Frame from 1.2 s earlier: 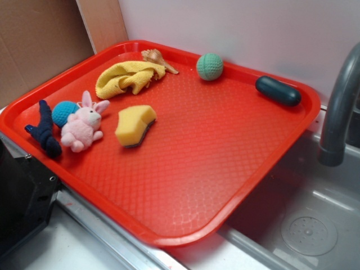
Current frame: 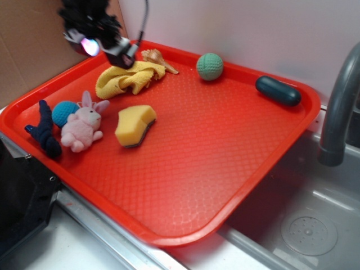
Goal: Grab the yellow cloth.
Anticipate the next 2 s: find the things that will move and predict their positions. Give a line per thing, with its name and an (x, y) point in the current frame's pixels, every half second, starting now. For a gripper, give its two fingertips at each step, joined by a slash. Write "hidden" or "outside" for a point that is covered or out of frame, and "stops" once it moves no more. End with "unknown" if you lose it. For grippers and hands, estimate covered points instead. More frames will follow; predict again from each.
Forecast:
yellow cloth: (127, 78) (126, 78) (124, 78) (103, 64) (83, 29)
robot's right gripper: (87, 52)/(117, 60) (120, 71)/(148, 82) (113, 77)/(137, 86) (97, 75)/(108, 80) (74, 21)/(85, 24)

